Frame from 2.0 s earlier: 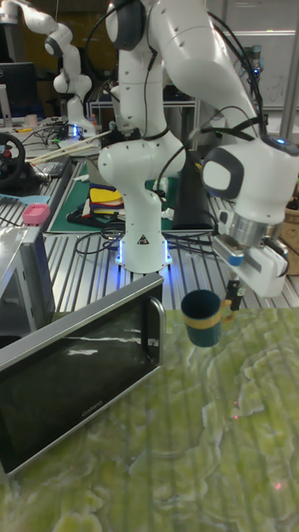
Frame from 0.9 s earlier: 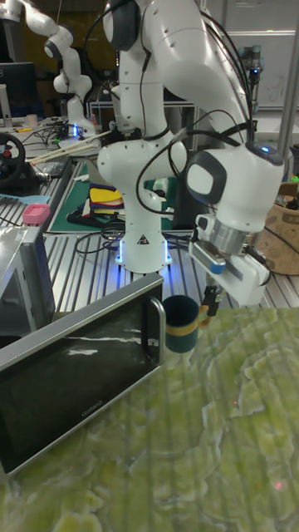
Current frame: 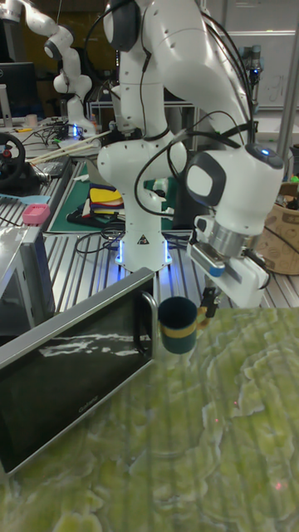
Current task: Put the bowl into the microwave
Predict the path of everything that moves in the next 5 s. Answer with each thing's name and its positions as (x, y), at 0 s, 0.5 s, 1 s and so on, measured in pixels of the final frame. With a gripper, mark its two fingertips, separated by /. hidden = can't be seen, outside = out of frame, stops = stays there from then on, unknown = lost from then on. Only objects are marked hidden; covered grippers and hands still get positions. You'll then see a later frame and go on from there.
dark teal mug with yellow band and handle: (179, 325) (191, 322) (202, 314) (211, 303) (221, 292) (203, 279) (186, 270) (170, 266) (154, 261) (141, 255) (128, 249)
white robot gripper with black fingers: (203, 311)/(209, 316) (215, 308)/(221, 314) (226, 299)/(233, 305) (237, 286)/(244, 293) (248, 273)/(256, 280) (231, 259)/(239, 267) (216, 249)/(223, 258) (201, 245)/(209, 254) (186, 241)/(194, 251) (173, 236)/(181, 246) (160, 231)/(167, 241)

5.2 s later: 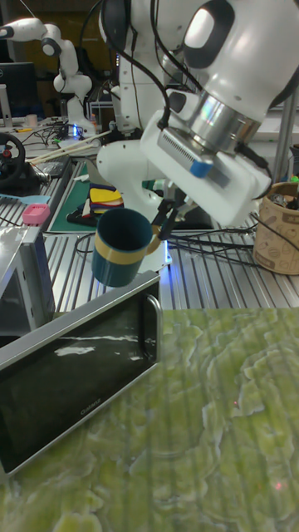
dark teal mug with yellow band and handle: (122, 246) (111, 250) (104, 254) (106, 259) (94, 245) (90, 256) (85, 266) (81, 275) (91, 298) (101, 322) (113, 325)
black and silver microwave door: (74, 368) (74, 368) (74, 368) (74, 368) (74, 368) (74, 368) (74, 368) (74, 368) (82, 377) (89, 385) (91, 388)
white robot gripper with black fingers: (155, 229)/(162, 239) (143, 233)/(151, 243) (135, 236)/(143, 247) (137, 239)/(145, 248) (127, 226)/(134, 236) (121, 238)/(128, 247) (116, 250)/(122, 258) (111, 259)/(117, 267) (121, 281)/(127, 289) (130, 304)/(136, 311) (142, 307)/(148, 315)

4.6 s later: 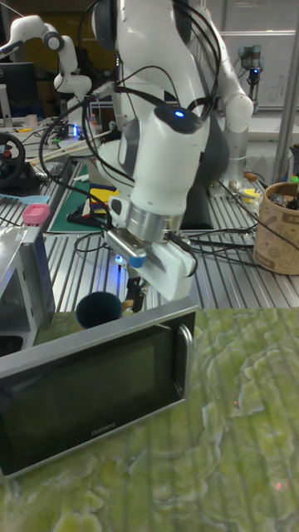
dark teal mug with yellow band and handle: (101, 322) (116, 326) (131, 331) (144, 335) (163, 341) (148, 347) (133, 353) (117, 359) (109, 356) (95, 350) (87, 346)
black and silver microwave door: (89, 385) (91, 388) (93, 391) (95, 396) (102, 410) (101, 408) (101, 407) stops
white robot gripper with black fingers: (130, 304)/(136, 311) (145, 308)/(152, 316) (161, 313)/(167, 320) (174, 316)/(181, 324) (194, 322)/(202, 330) (178, 327)/(185, 335) (162, 333)/(168, 341) (145, 339)/(152, 346) (137, 337)/(143, 345) (124, 332)/(130, 340) (116, 330)/(122, 337)

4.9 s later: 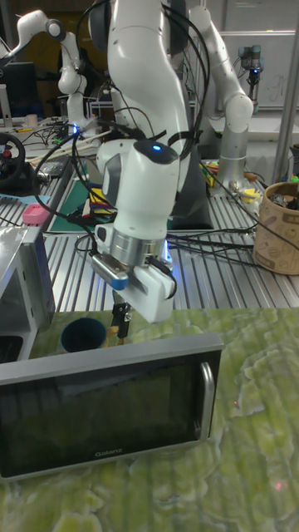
dark teal mug with yellow band and handle: (87, 346) (88, 347) (89, 347) (86, 346) (67, 339) (48, 331) (36, 331) (27, 332) (23, 332) stops
white robot gripper with black fingers: (116, 330)/(121, 337) (117, 329)/(122, 337) (117, 329)/(123, 336) (114, 328)/(119, 335) (96, 323)/(100, 331) (77, 318)/(80, 326) (66, 318)/(68, 326) (56, 319)/(58, 327) (52, 319)/(54, 328) stops

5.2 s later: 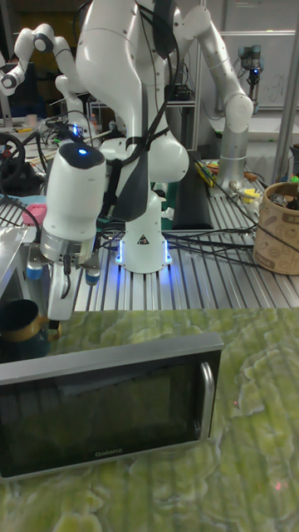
dark teal mug with yellow band and handle: (25, 331) (14, 335) (3, 339) (0, 342) (0, 345) stops
white robot gripper with black fingers: (53, 320)/(54, 328) (40, 326)/(41, 334) (28, 331)/(27, 340) (24, 334)/(24, 343) (23, 337)/(22, 345) (23, 338)/(22, 347) (23, 337)/(22, 349) (23, 336)/(21, 351) (23, 335)/(20, 353) (23, 333)/(19, 356) (23, 332)/(19, 358)

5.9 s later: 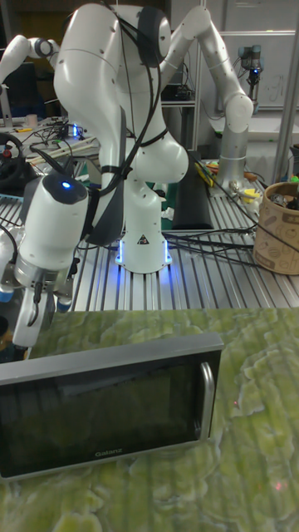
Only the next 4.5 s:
white robot gripper with black fingers: (22, 330)/(17, 362) (37, 326)/(33, 357) (45, 326)/(42, 357) (52, 329)/(50, 361) (59, 332)/(58, 364) (63, 335)/(63, 366) (63, 338)/(63, 365) (63, 342)/(64, 364) (62, 346)/(63, 359) (62, 349)/(63, 355)

